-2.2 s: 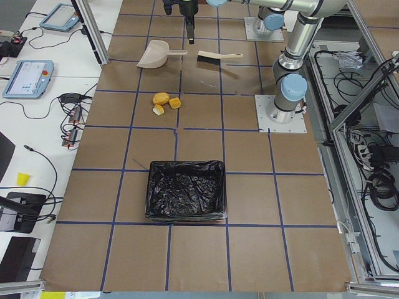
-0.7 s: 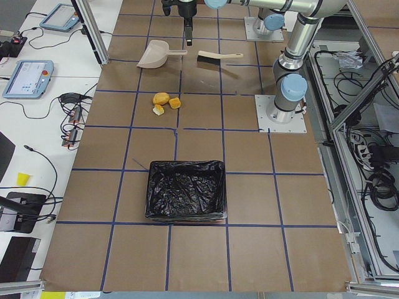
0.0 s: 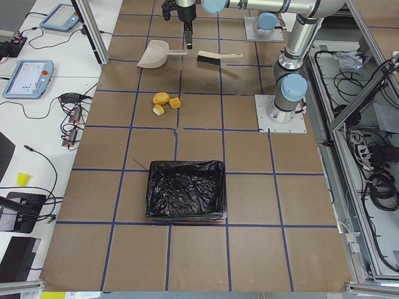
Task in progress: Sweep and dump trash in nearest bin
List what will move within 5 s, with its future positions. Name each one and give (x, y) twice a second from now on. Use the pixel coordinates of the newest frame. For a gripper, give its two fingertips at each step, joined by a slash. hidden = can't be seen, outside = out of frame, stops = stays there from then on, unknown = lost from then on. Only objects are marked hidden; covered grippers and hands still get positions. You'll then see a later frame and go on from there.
beige dustpan: (158, 54) (158, 54) (158, 54) (158, 54) (158, 54) (158, 54) (158, 54) (157, 53) (152, 51) (150, 56) (151, 72)
robot's left gripper: (190, 49)/(189, 37) (185, 48)/(187, 36) (176, 47)/(180, 36) (176, 51)/(179, 40) (177, 58)/(180, 48) (178, 59)/(181, 49) (178, 59)/(181, 50) (179, 55)/(180, 52) (175, 53)/(176, 49) (173, 58)/(175, 55) (174, 70)/(177, 66)

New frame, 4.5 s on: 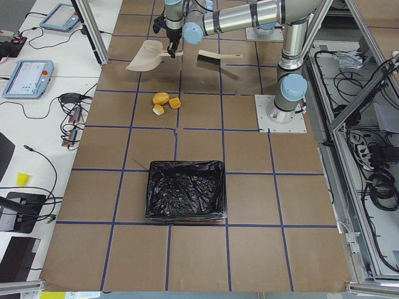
beige dustpan: (150, 56) (151, 72) (153, 88) (156, 103) (162, 117) (166, 123) (169, 126) stops
robot's left gripper: (173, 58)/(175, 54) (174, 69)/(177, 66) (171, 92)/(176, 88) (173, 117)/(179, 114) (174, 135)/(180, 133) (171, 143)/(178, 141) (174, 144)/(180, 142) stops
robot's right gripper: outside outside (200, 8)/(203, 2) (207, 20)/(211, 14) (213, 29)/(218, 23) (215, 38)/(222, 32) (215, 50)/(222, 44) (217, 54)/(224, 47) (221, 56)/(227, 49) (223, 58)/(229, 51) (223, 63)/(229, 56)

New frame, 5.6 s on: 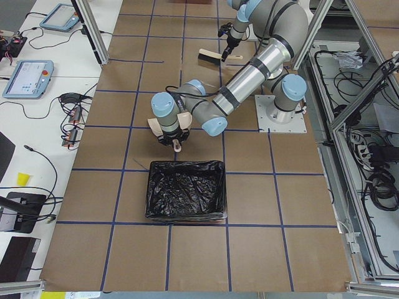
hand brush with black bristles: (216, 57) (216, 57) (216, 57) (216, 55) (208, 57) (200, 58) (188, 68) (175, 81) (173, 86) (172, 91) (171, 96)
robot's right gripper: (222, 62)/(228, 55) (224, 63)/(229, 56) (225, 63)/(229, 58) (226, 62)/(227, 59) (218, 60)/(220, 57) (208, 63)/(209, 60) (193, 72)/(193, 68) (187, 80)/(187, 76) (181, 88)/(180, 84) (179, 92)/(179, 88) (185, 97)/(184, 94)

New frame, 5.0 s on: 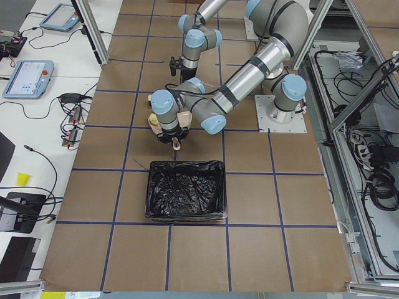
hand brush with black bristles: (171, 97) (171, 94) (170, 91) (173, 89) (183, 89) (191, 93) (198, 98) (204, 101) (203, 97) (201, 94) (197, 89)
orange-crusted bread chunk: hidden hidden hidden (182, 108) hidden hidden hidden (187, 117) (186, 116) stops
robot's right gripper: (185, 98)/(185, 95) (191, 102)/(191, 99) (189, 97)/(190, 94) (185, 88)/(185, 85) (194, 91)/(194, 88) (205, 97)/(204, 94) (213, 106)/(213, 103) (214, 106)/(214, 103) (213, 99)/(213, 96) (211, 96)/(211, 93) (206, 88)/(206, 85)

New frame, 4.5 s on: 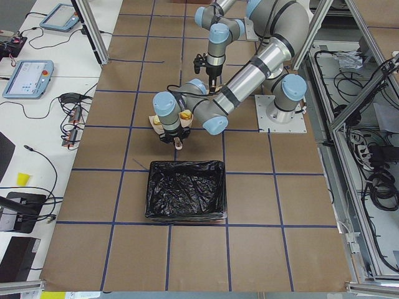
beige dustpan: (171, 126) (171, 125) (167, 118) (163, 111) (158, 106) (163, 121) (169, 138) (177, 157) (187, 177) (194, 194) (193, 205)
hand brush with black bristles: (201, 94) (197, 89) (196, 78) (196, 66) (198, 59) (205, 55) (212, 51) (216, 50) (217, 52) (218, 54) (216, 57)
oval golden potato: hidden hidden hidden hidden (155, 101) (164, 120) (174, 140) (184, 160) (195, 179) (200, 191) (194, 187)
pale yellow bread scrap: (158, 120) (157, 119) (152, 113) (147, 107) (141, 103) (149, 124) (158, 147) (168, 168) (178, 188) (185, 204) (184, 211)
orange-crusted bread chunk: (185, 115) (185, 113) (180, 106) (175, 99) (170, 93) (176, 108) (183, 126) (191, 144) (201, 163) (204, 176) (193, 177)
robot's left gripper: (175, 144)/(182, 142) (175, 142)/(181, 140) (176, 139)/(182, 137) (174, 136)/(180, 134) (172, 133)/(178, 130) (176, 138)/(182, 134) (190, 158)/(196, 153) (211, 185)/(216, 178) (225, 205)/(229, 198) (228, 213)/(233, 206) (225, 220)/(230, 214)
robot's right gripper: (211, 96)/(211, 93) (206, 88)/(206, 85) (203, 76)/(203, 73) (206, 66)/(206, 63) (212, 59)/(212, 56) (222, 52)/(222, 49) (226, 50)/(226, 47) (228, 52)/(228, 49) (228, 53)/(228, 51) (229, 55)/(228, 52) (227, 58)/(227, 55)

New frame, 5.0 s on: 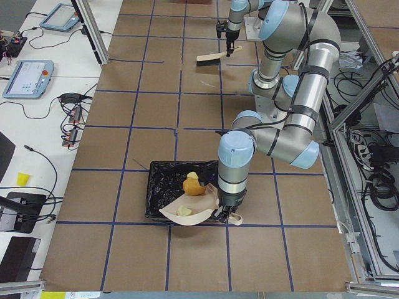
beige dustpan: (193, 206) (192, 204) (190, 201) (187, 190) (182, 175) (167, 147) (153, 118) (144, 96) (142, 80) (144, 69) (145, 57)
oval golden potato: (194, 186) (190, 182) (187, 178) hidden hidden hidden (189, 179) stops
pale yellow bread scrap: (184, 212) hidden hidden hidden (165, 211) stops
orange-crusted bread chunk: (193, 177) (193, 183) (194, 189) stops
robot's left gripper: (225, 221)/(231, 214) (223, 221)/(229, 215) (218, 216)/(225, 211) (217, 210)/(225, 206) (214, 195)/(221, 190) (199, 171)/(207, 168) (179, 137)/(187, 134) (165, 108)/(172, 105) (164, 90)/(169, 86) (167, 73)/(171, 69) (168, 62)/(171, 59)
robot's right gripper: (227, 58)/(226, 55) (227, 58)/(227, 55) (227, 58)/(227, 54) (227, 59)/(227, 53) (221, 54)/(220, 46) (210, 44)/(209, 34) (200, 30)/(199, 20) (193, 13)/(193, 2) (189, 2)/outside stops

